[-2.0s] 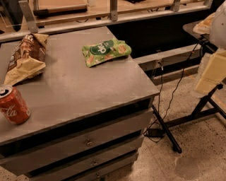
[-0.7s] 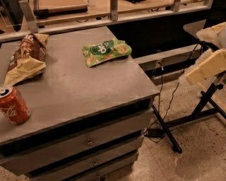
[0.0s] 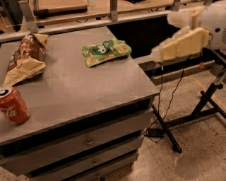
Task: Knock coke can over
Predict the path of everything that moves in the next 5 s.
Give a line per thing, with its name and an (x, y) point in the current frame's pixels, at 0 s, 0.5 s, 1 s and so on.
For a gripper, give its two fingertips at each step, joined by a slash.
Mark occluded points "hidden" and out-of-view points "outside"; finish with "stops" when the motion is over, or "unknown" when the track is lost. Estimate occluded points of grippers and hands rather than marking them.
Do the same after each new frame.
robot gripper: (153, 56)/(169, 18) (150, 49)/(165, 13) (135, 59)/(147, 19) (113, 75)/(122, 32) (85, 95)/(96, 48) (81, 95)/(92, 48) (70, 94)/(83, 47) (54, 94)/(68, 47) (42, 97)/(56, 49) (31, 112)/(47, 65) (22, 122)/(38, 75)

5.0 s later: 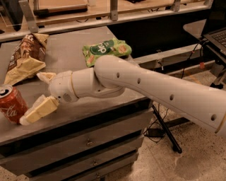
red coke can: (13, 105) (13, 105) (13, 105) (12, 105) (11, 105) (36, 95) (63, 88) (69, 72) (69, 59) (64, 59) (64, 63)
robot gripper: (22, 122)/(38, 75) (12, 125)/(32, 76) (2, 126)/(25, 76) (1, 121)/(15, 82) (0, 115)/(5, 89) (24, 103)/(32, 81) (53, 95)/(59, 74) (60, 80)/(64, 59) (62, 67)/(65, 47) (60, 68)/(59, 49) (63, 74)/(58, 53)

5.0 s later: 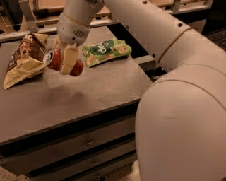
red coke can: (64, 63) (64, 64) (61, 72) (65, 81) (68, 87) (70, 88) (71, 87) (71, 89) (76, 105) (73, 103) (68, 97)
robot gripper: (63, 74)/(58, 53) (65, 76)/(58, 56) (64, 84)/(56, 64) (68, 93)/(60, 72) (72, 99)/(63, 78) (74, 100)/(65, 80) (75, 99)/(66, 79) (76, 102)/(64, 75) (81, 106)/(59, 60) (80, 107)/(61, 60) (81, 106)/(66, 58)

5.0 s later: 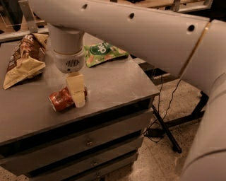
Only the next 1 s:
robot gripper: (81, 106)/(66, 58) (88, 103)/(80, 56) (96, 99)/(94, 54)

